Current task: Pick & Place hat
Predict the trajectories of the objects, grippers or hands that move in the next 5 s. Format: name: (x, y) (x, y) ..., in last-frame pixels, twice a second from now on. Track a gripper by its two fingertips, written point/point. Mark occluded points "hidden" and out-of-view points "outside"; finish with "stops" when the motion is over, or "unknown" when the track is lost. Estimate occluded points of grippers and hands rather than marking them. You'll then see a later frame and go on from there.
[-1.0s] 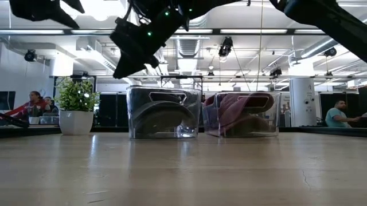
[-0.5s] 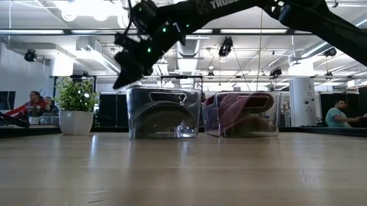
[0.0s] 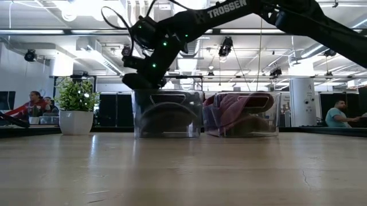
clear plastic bin holding maroon caps: (241, 114) (241, 114) (242, 114) (243, 114) (243, 114) (240, 114) (230, 115) stops
robot's left gripper: outside outside outside outside outside outside outside outside (134, 12)/outside (106, 15)/outside (86, 22)/(77, 4)
robot's right gripper: (131, 107)/(133, 106) (129, 77)/(131, 77) (144, 96)/(144, 97) (164, 84)/(164, 87) (264, 71)/(263, 73) (282, 106)/(283, 106) (283, 99)/(283, 100) (282, 34)/(282, 36) outside/(301, 2) (303, 6)/(301, 9) (298, 16)/(297, 18)

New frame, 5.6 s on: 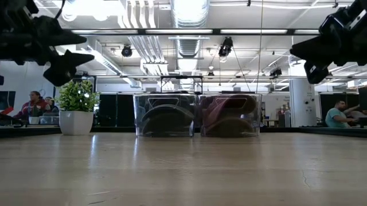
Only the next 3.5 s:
robot's right gripper: (292, 49)/(290, 51) (292, 44)/(291, 46) (286, 51)/(285, 53) (286, 51)/(285, 53) (293, 36)/(292, 37) (294, 48)/(292, 50) stops

